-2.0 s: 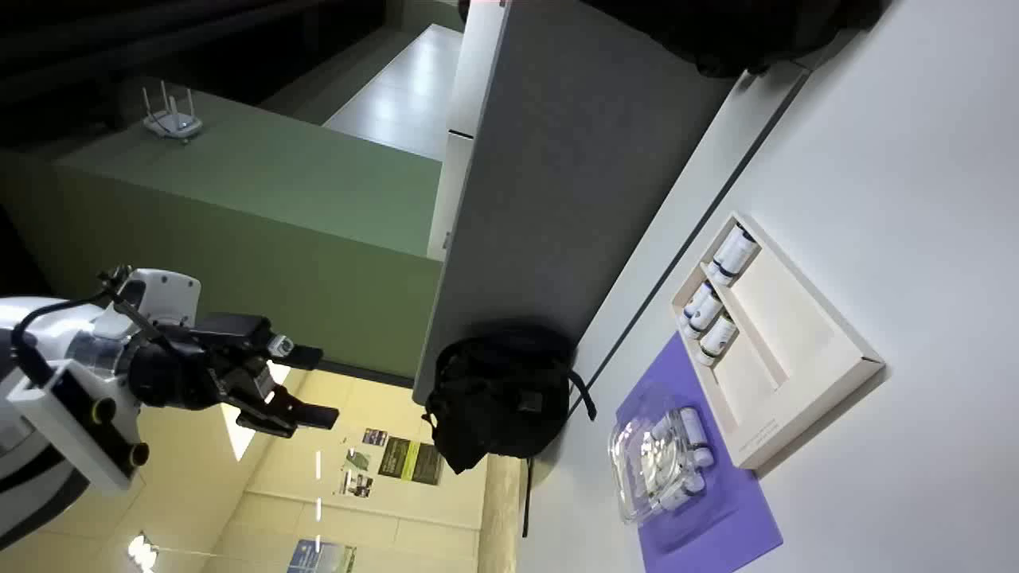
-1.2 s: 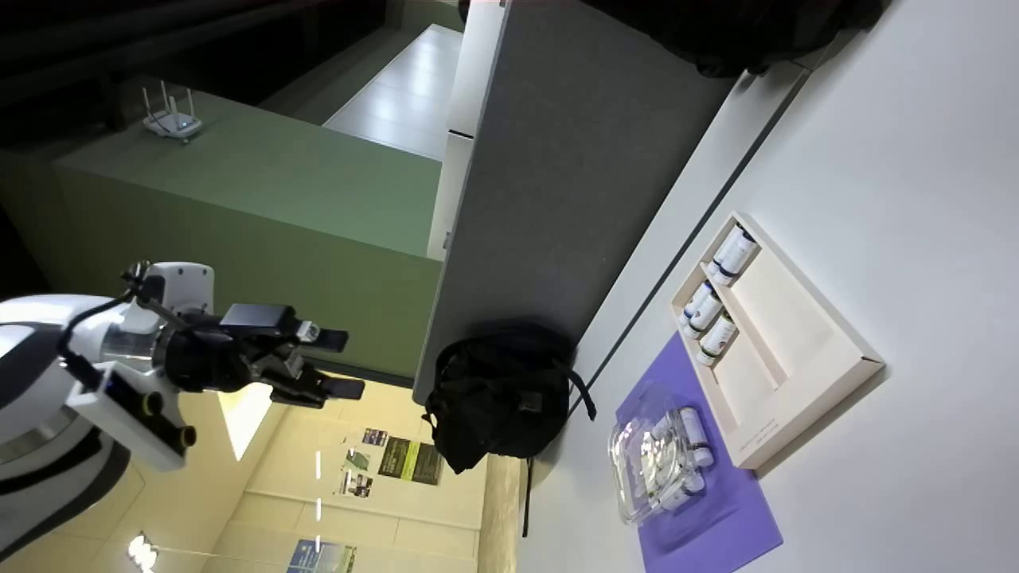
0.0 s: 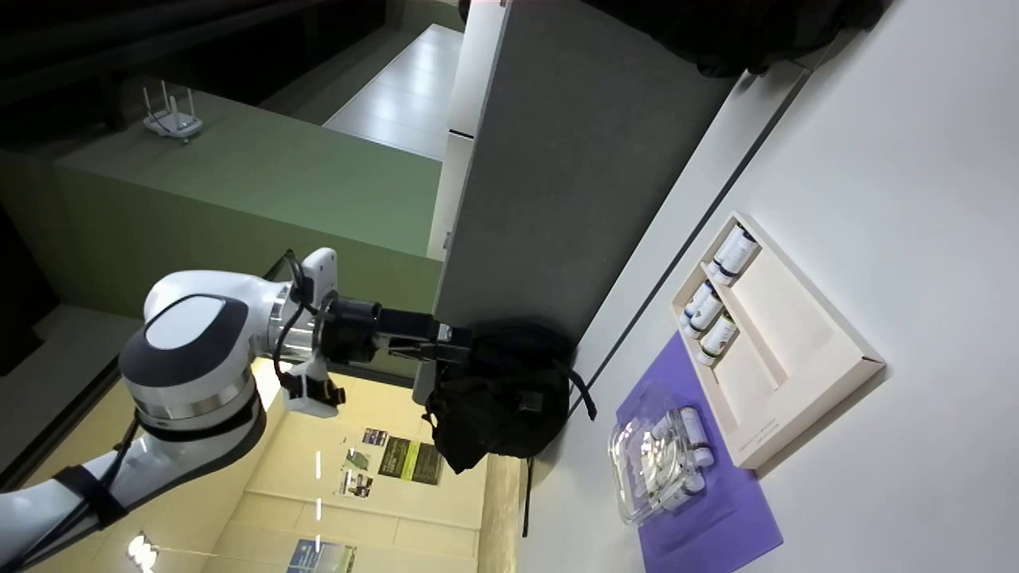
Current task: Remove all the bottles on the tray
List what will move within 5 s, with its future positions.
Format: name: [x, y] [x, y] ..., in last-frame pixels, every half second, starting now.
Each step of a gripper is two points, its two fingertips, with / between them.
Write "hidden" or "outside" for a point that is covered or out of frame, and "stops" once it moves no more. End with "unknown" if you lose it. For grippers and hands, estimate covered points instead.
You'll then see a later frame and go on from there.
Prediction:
gripper: [471, 337]/[466, 353] [543, 338]/[520, 331] [546, 337]/[522, 330] [575, 346]/[548, 321] [621, 334]/[594, 300] [671, 345]/[644, 308] [676, 352]/[648, 317] [709, 367]/[680, 329] [725, 369]/[696, 332] [734, 364]/[713, 337] [726, 353]/[715, 339]

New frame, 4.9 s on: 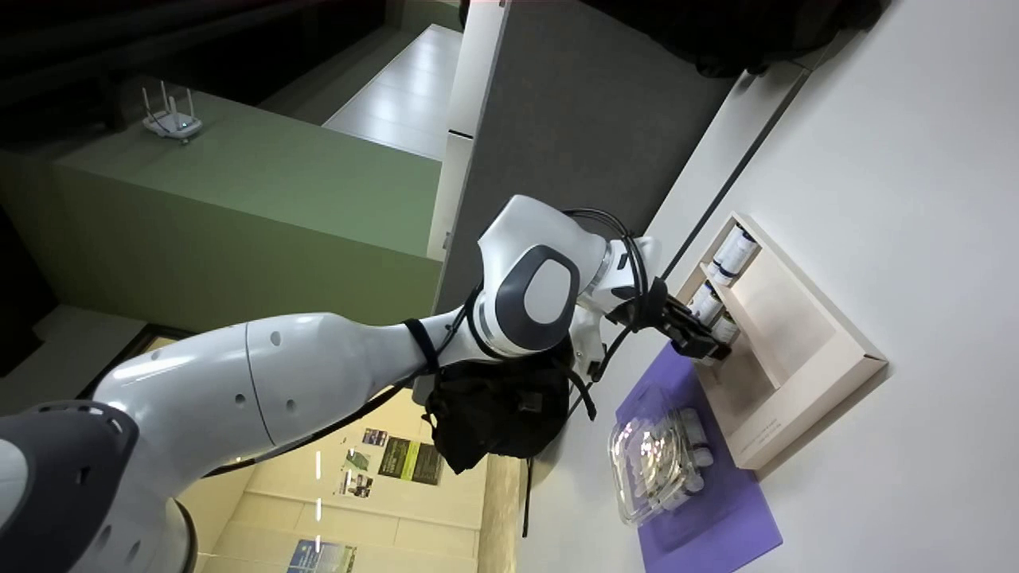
small white bottle with dark band: [718, 339] [695, 327] [638, 340] [625, 372] [644, 368] stops
gripper: [727, 354]/[715, 339] [700, 342]/[689, 329] [643, 356]/[634, 343] [628, 386]/[621, 373] [647, 383]/[640, 370] [650, 384]/[638, 362] [639, 348]/[620, 315] [671, 327]/[650, 292] [700, 331]/[678, 296] [716, 330]/[698, 304] [716, 329]/[701, 307]

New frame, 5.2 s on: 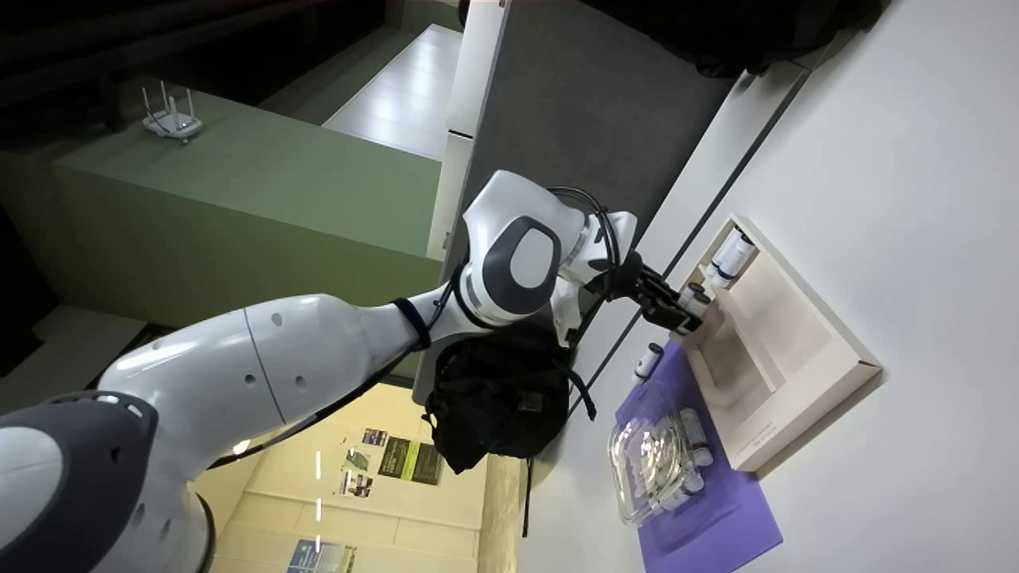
small white bottle with dark band: [648, 361] [648, 361] [648, 361] [648, 361] [647, 359] [644, 354] [637, 340] [629, 324] stops
small white bottle with blue bands: [683, 304] [641, 319] [636, 345] [644, 369] [653, 368] stops
small white bottle with blue bands: [691, 315] [647, 330] [642, 356] [652, 380] [665, 381] stops
gripper: [698, 325]/[684, 304] [648, 335]/[635, 315] [644, 370]/[631, 352] [655, 388]/[641, 370] [662, 390]/[640, 362] [655, 361]/[632, 332] [683, 303]/[655, 272] [705, 287]/[675, 255] [726, 287]/[696, 252] [736, 285]/[706, 250] [739, 283]/[709, 248]

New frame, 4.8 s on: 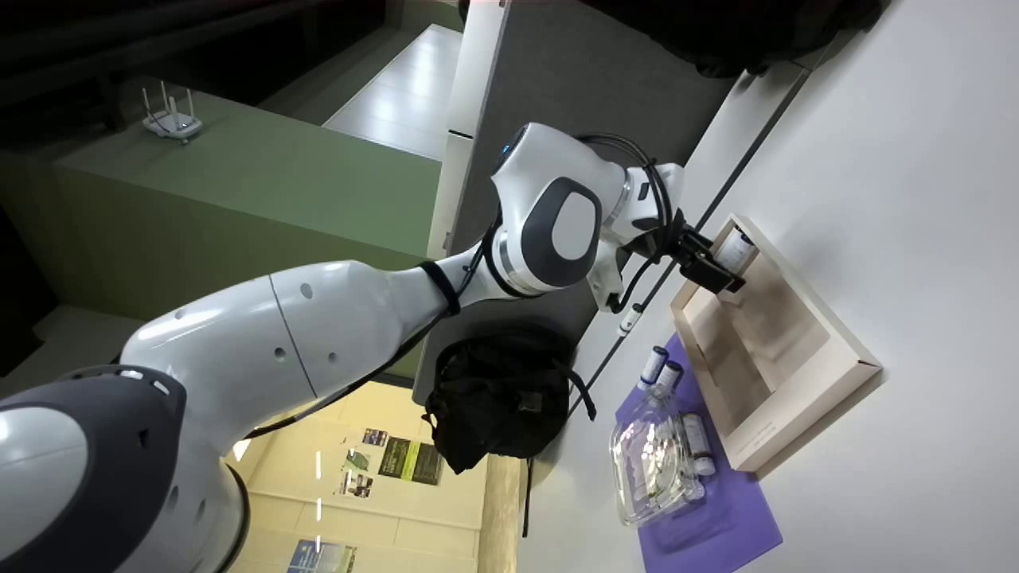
white bottle with dark bands: [723, 255] [723, 255] [724, 255] [724, 255] [722, 259] [716, 258] [719, 240] [777, 219] [821, 219] [836, 219] [838, 216]
white bottle with dark bands: [732, 263] [733, 263] [733, 264] [734, 264] [730, 268] [724, 267] [727, 250] [787, 230] [834, 232] [853, 233] [857, 232]
gripper: [740, 284]/[710, 249] [739, 284]/[709, 249] [739, 284]/[710, 248] [752, 288]/[721, 253] [763, 292]/[733, 263] [753, 286]/[737, 270] [750, 263]/[749, 263] [818, 246]/[818, 246] [874, 253]/[856, 237] [884, 258]/[842, 218] [887, 263]/[834, 212]

